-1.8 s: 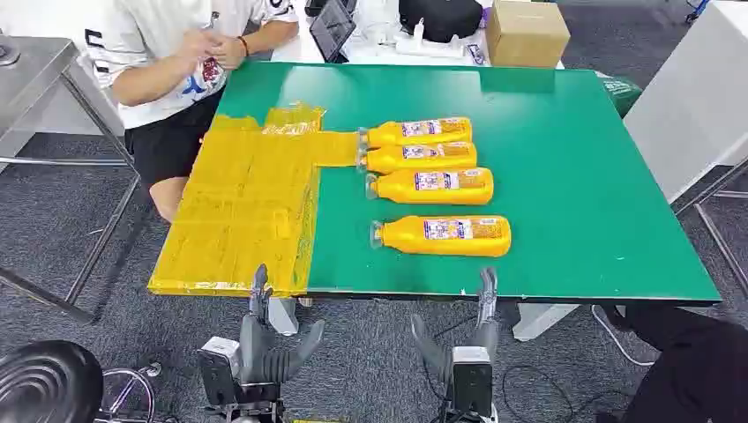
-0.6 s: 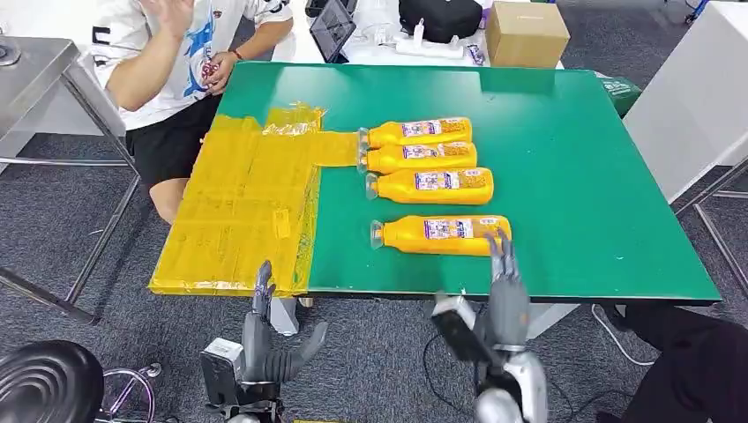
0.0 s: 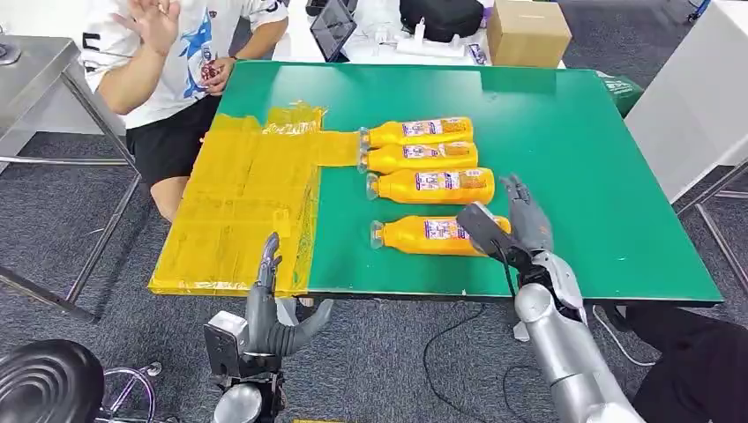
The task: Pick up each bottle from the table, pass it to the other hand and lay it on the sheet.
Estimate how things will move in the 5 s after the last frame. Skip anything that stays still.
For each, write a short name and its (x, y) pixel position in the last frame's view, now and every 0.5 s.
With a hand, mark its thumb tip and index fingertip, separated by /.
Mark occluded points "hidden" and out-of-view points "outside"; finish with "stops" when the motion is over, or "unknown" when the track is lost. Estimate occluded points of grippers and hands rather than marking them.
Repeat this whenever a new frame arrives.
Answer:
orange detergent bottle: (443, 235) (443, 235) (443, 235) (445, 240) (448, 242) (448, 238) (449, 236) (434, 215) (458, 181) (495, 191) (409, 226)
left robot hand: (331, 300)/(276, 234) (340, 298)/(291, 229) (344, 299)/(297, 231) (345, 300)/(299, 234) (346, 300)/(300, 234) (347, 301)/(301, 234) (347, 302)/(302, 235) (344, 303)/(299, 237) (342, 297)/(300, 229) (342, 287)/(307, 212) (344, 290)/(313, 210)
right robot hand: (479, 237)/(504, 178) (425, 237)/(434, 178) (417, 244)/(421, 187) (452, 264)/(445, 209) (460, 269)/(455, 213) (474, 270)/(470, 216) (482, 272)/(479, 220) (467, 258)/(466, 204) (459, 230)/(495, 181) (459, 237)/(531, 205) (402, 278)/(448, 234)
human hand on the left: (178, 6)/(155, 0) (136, 4)/(111, 0) (147, 42)/(154, 37) (196, 49)/(210, 57) (189, 54)/(203, 64) (192, 54)/(206, 64) (189, 54)/(204, 62) (181, 51)/(196, 57) (175, 46)/(189, 53) (173, 41)/(184, 48) (177, 34)/(188, 37)
human hand on the right: (210, 62)/(200, 75) (208, 63)/(199, 76) (203, 65)/(194, 81) (179, 56)/(169, 76) (165, 56)/(147, 65) (163, 55)/(144, 65) (165, 45)/(145, 57) (173, 31)/(156, 44) (179, 29)/(169, 41) (179, 29)/(167, 37) (169, 20)/(146, 29)

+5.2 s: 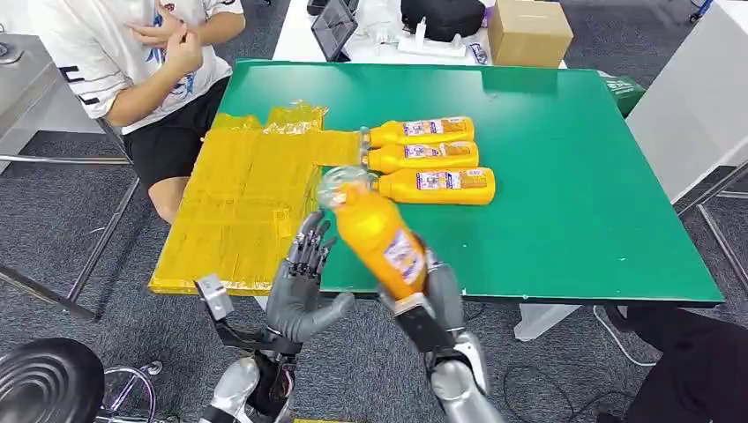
orange detergent bottle: (379, 237) (331, 262) (319, 275) (308, 282) (299, 286) (299, 272) (264, 218) (218, 190) (209, 216) (219, 240) (225, 250)
orange detergent bottle: (431, 186) (431, 186) (431, 186) (431, 186) (432, 186) (435, 188) (446, 225) (451, 247) stops
left robot hand: (352, 296)/(320, 213) (351, 303)/(316, 234) (341, 301)/(313, 230) (334, 299)/(312, 235) (328, 294)/(310, 238) (328, 280)/(303, 235) (298, 222)/(259, 189) (253, 195)/(214, 165) (237, 227)/(232, 187) (246, 253)/(252, 216) (257, 263)/(260, 222)
right robot hand: (383, 292)/(420, 242) (356, 318)/(366, 256) (341, 327)/(349, 268) (330, 334)/(339, 273) (320, 337)/(332, 274) (312, 329)/(340, 258) (341, 311)/(364, 231) (419, 281)/(444, 199) (469, 266)/(514, 181) (459, 264)/(500, 181) (452, 262)/(486, 183)
human hand on the left: (181, 32)/(193, 30) (187, 39)/(199, 39) (171, 41)/(188, 42) (176, 40)/(192, 45) (206, 56)/(220, 65) (336, 145)/(345, 158) (391, 207)/(398, 226) (316, 134)/(327, 152) (198, 45)/(215, 53) (182, 127)/(198, 134) outside
human hand on the right: (160, 9)/(129, 27) (161, 4)/(138, 13) outside outside (194, 15)/(190, 27) (256, 34)/(261, 45) (282, 42)/(291, 54) stops

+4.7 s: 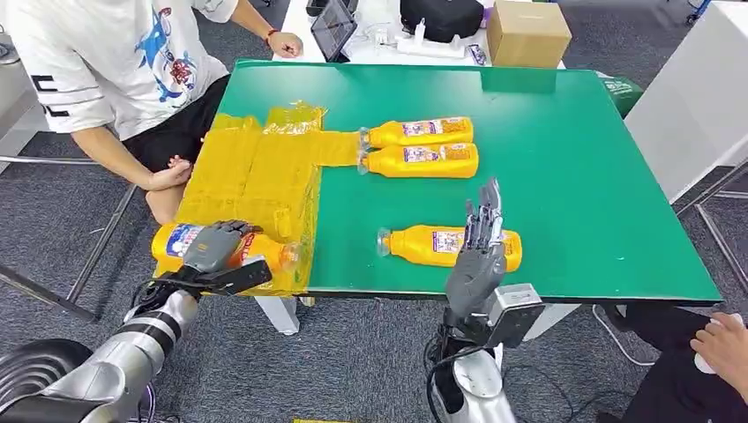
orange detergent bottle: (223, 250) (226, 251) (229, 252) (228, 252) (234, 228) (267, 106) stops
left robot hand: (249, 263)/(259, 228) (262, 263)/(261, 217) (265, 250)/(242, 196) (238, 206)/(171, 155) (240, 207)/(160, 158) (293, 258)/(236, 199) (305, 258)/(252, 199) (308, 259)/(257, 200) (311, 259)/(260, 201) (314, 260)/(266, 203) (316, 261)/(269, 205)
right robot hand: (456, 263)/(494, 181) (449, 261)/(481, 185) (441, 259)/(467, 188) (424, 256)/(454, 191) (413, 253)/(450, 194) (466, 244)/(491, 187) (455, 262)/(465, 201) (449, 267)/(457, 206) (450, 268)/(455, 211) (455, 268)/(456, 217) (459, 267)/(459, 222)
human hand on the right: (280, 46)/(291, 56) (280, 48)/(290, 58) (266, 50)/(275, 61) (210, 112)/(218, 125) (189, 207)/(202, 221) (222, 99)/(233, 113) (230, 79)/(239, 90) (216, 39)/(218, 49) (207, 30)/(202, 41) (210, 46)/(205, 59) (213, 59)/(207, 74)
second person's hand: (735, 319)/(712, 316) (737, 311)/(714, 314) (739, 304)/(716, 313) outside outside outside outside outside outside outside outside

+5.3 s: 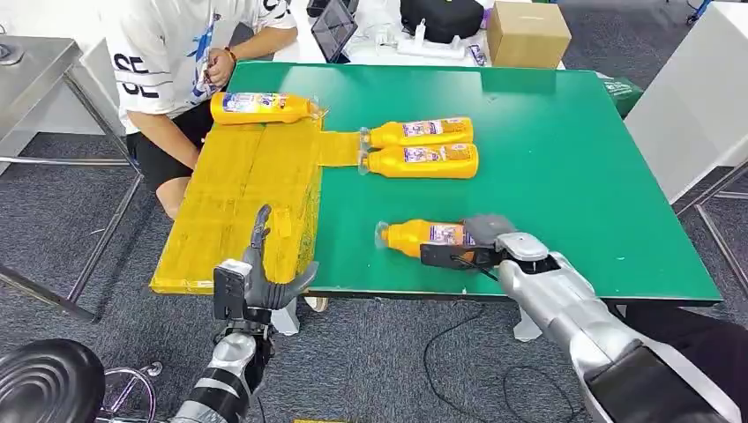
orange detergent bottle: (446, 241) (434, 201) (517, 175) (461, 204) (406, 232) (360, 258) (343, 271) (328, 276) (324, 273) (320, 271) (311, 273)
orange detergent bottle: (420, 160) (420, 160) (420, 160) (429, 189) (438, 219) (445, 242) stops
left robot hand: (316, 263)/(268, 207) (313, 268)/(264, 210) (327, 264)/(288, 207) (344, 277)/(303, 216) (362, 291)/(318, 225) (374, 301)/(326, 235) (363, 298)/(338, 216) (356, 290)/(332, 215) (358, 292)/(334, 217) (356, 291)/(340, 222) (342, 288)/(334, 246)
right robot hand: (460, 263)/(465, 222) (457, 237)/(463, 188) (489, 207)/(556, 171) (450, 241)/(501, 202) (411, 275)/(446, 234) (376, 304)/(392, 254) (354, 320)/(369, 263) (342, 325)/(354, 271) (339, 322)/(352, 265) (337, 322)/(348, 262) (331, 322)/(349, 262)
human hand on the left: outside outside outside outside outside (401, 224)/(406, 252) (342, 119)/(352, 136) (241, 27)/(252, 34) (304, 33)/(326, 39) (304, 35)/(326, 41) (287, 28)/(302, 34)

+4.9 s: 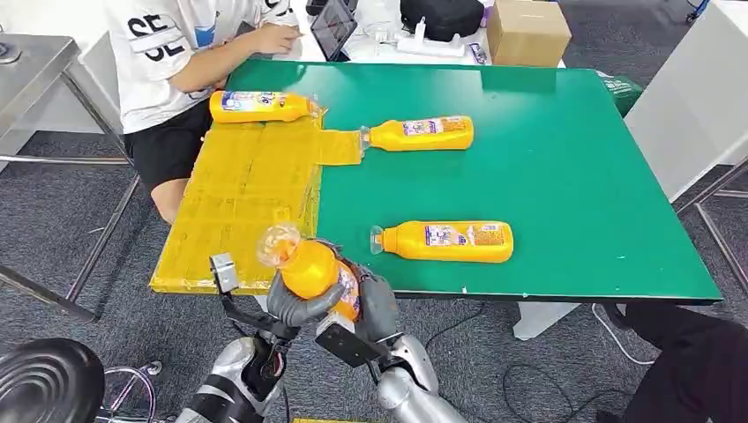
orange detergent bottle: (312, 273) (309, 273) (320, 270) (255, 195) (237, 184) (238, 200) (244, 216) (250, 232) (255, 240) stops
left robot hand: (344, 287)/(335, 247) (338, 289)/(331, 245) (353, 291)/(334, 242) (286, 204)/(246, 168) (258, 197)/(250, 160) (256, 220)/(273, 178) (263, 235)/(277, 195) (271, 249)/(283, 211) (282, 257)/(285, 212) (295, 256)/(287, 207) (290, 240)/(284, 200)
right robot hand: (332, 322)/(349, 263) (328, 321)/(346, 259) (324, 313)/(348, 237) (379, 263)/(398, 177) (452, 237)/(496, 150) (490, 234)/(556, 149) (488, 235)/(554, 150) (473, 235)/(525, 152) (460, 236)/(500, 156) (455, 239)/(492, 159) (452, 240)/(487, 163)
human hand on the left: (288, 28)/(303, 34) (285, 28)/(299, 33) (288, 27)/(304, 33) (309, 26)/(331, 28) (309, 29)/(331, 34) (307, 36)/(327, 45) stops
second person's hand: outside outside outside (744, 289)/(726, 296) (741, 294)/(720, 294) (734, 302)/(712, 299) (724, 308)/(702, 305) (715, 310)/(692, 308) (716, 312)/(693, 308) (733, 304)/(714, 297) (745, 342)/(733, 349)

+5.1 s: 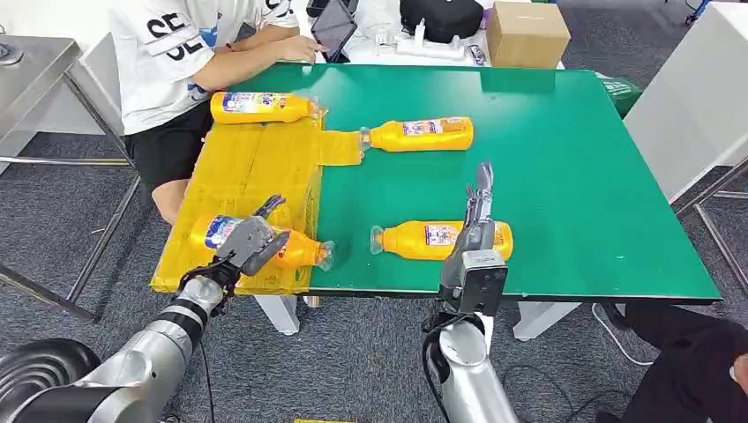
orange detergent bottle: (259, 242) (259, 242) (259, 242) (257, 192) (256, 135) (259, 127) stops
orange detergent bottle: (444, 241) (444, 241) (444, 241) (446, 238) (446, 236) (441, 238) (437, 229) (438, 202) (442, 161) (406, 171) (342, 213)
left robot hand: (288, 235)/(283, 199) (199, 176)/(115, 134) (231, 220)/(158, 169) (262, 227)/(198, 172) (277, 230)/(220, 172) (287, 230)/(233, 172) (299, 232)/(249, 173) (308, 229)/(262, 171) (322, 218)/(287, 158) (340, 220)/(316, 152) (355, 229)/(335, 154)
right robot hand: (451, 241)/(486, 164) (403, 243)/(425, 185) (458, 255)/(476, 209) (475, 266)/(482, 208) (472, 263)/(478, 204) (457, 262)/(458, 209) (452, 256)/(453, 212) (450, 238)/(463, 193) (447, 208)/(478, 163) (413, 222)/(446, 175) (353, 262)/(378, 213)
human hand on the left: (307, 39)/(328, 49) (296, 30)/(314, 41) (226, 193)/(217, 220) (219, 163)/(215, 178) (215, 107)/(213, 120) (242, 52)/(250, 67) (302, 38)/(323, 47) stops

